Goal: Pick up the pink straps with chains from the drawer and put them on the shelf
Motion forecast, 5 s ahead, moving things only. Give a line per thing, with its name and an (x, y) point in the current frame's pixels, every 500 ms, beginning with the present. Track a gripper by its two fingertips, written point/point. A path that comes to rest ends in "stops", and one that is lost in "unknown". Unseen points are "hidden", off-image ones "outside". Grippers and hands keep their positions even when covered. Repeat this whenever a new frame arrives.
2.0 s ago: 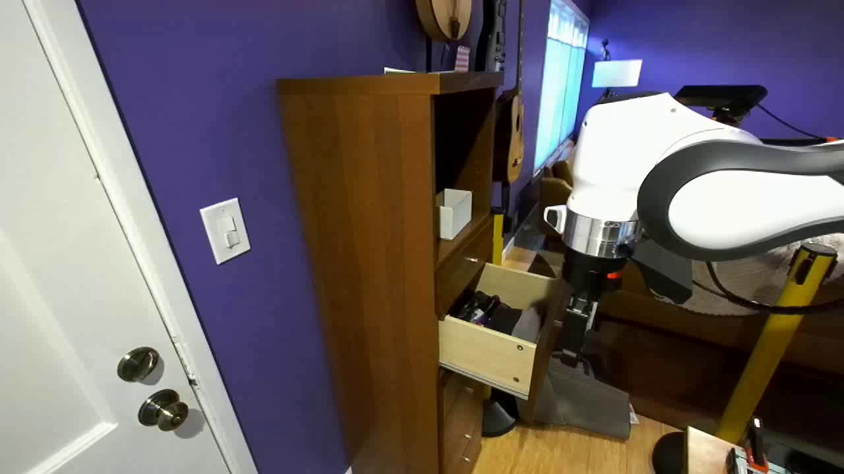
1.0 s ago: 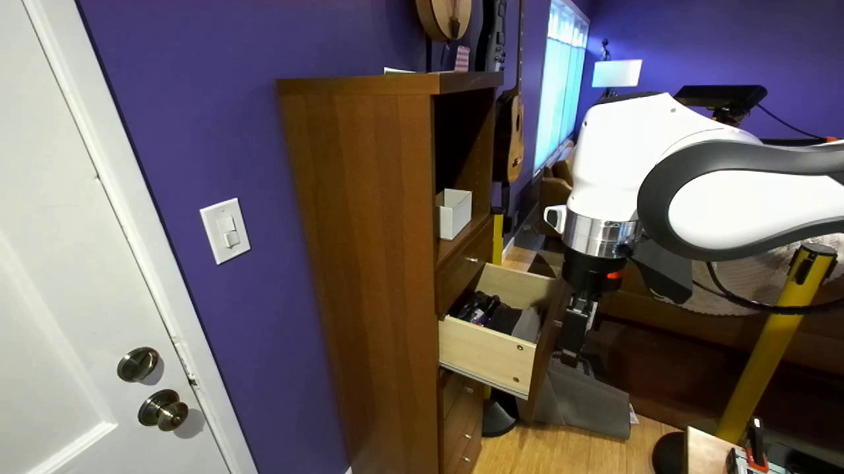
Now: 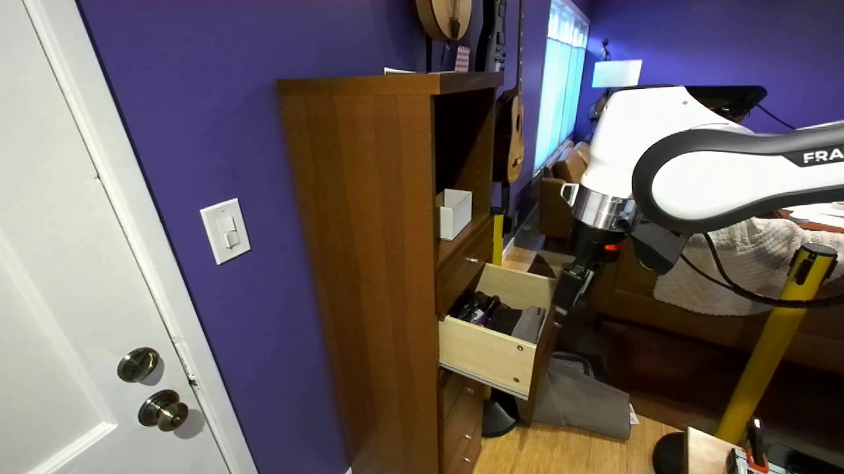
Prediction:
gripper: (581, 299)/(562, 322) (581, 277)/(559, 292) (550, 283)/(527, 298) (533, 287)/(511, 303) (533, 285)/(510, 300) (529, 293)/(505, 308) (512, 309)/(485, 322) (502, 317)/(475, 328) (499, 320)/(472, 329) (496, 323)/(468, 332) (487, 331)/(468, 337)

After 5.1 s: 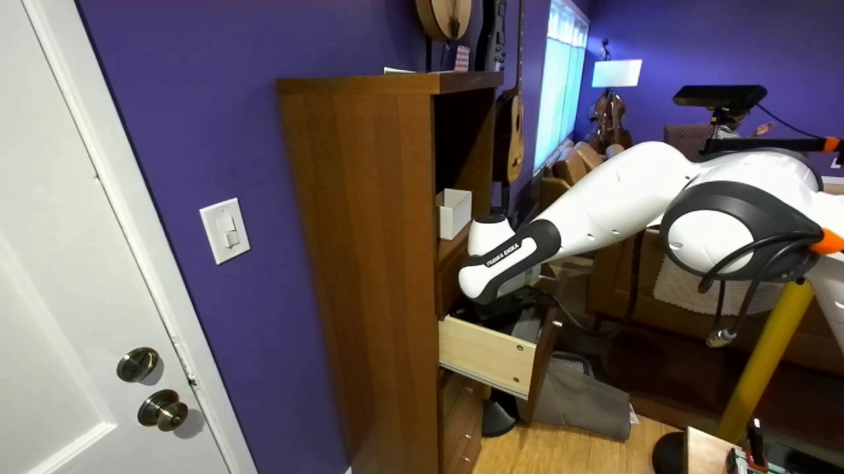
pink straps with chains: hidden hidden (489, 311) (497, 298) (494, 283) (494, 267) (494, 264) (491, 229) (470, 176) (460, 172) (447, 189)
gripper: (486, 332)/(470, 338) (486, 325)/(484, 325) (499, 295)/(497, 296) (514, 275)/(513, 276) (513, 252)/(511, 253) (510, 232)/(508, 233) (510, 231)/(508, 232) (508, 187)/(507, 188) (487, 124)/(485, 124) (468, 123)/(466, 123) (440, 145)/(438, 144)

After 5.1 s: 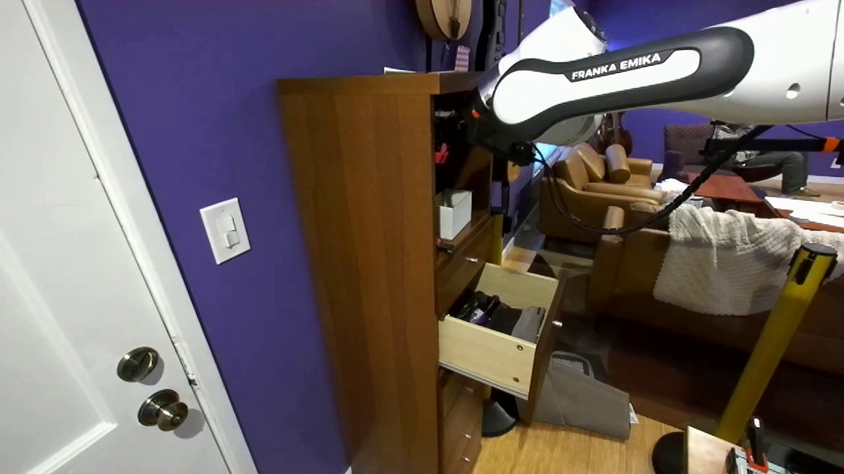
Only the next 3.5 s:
pink straps with chains: (443, 195) (442, 212) (443, 224) (444, 232) (444, 237) (444, 242) stops
gripper: (434, 149)/(432, 148) (429, 167)/(427, 166) (432, 187)/(431, 186) (439, 206)/(438, 205) (438, 218)/(435, 218) (446, 217)/(427, 215) (459, 206)/(429, 206) (482, 191)/(452, 196)

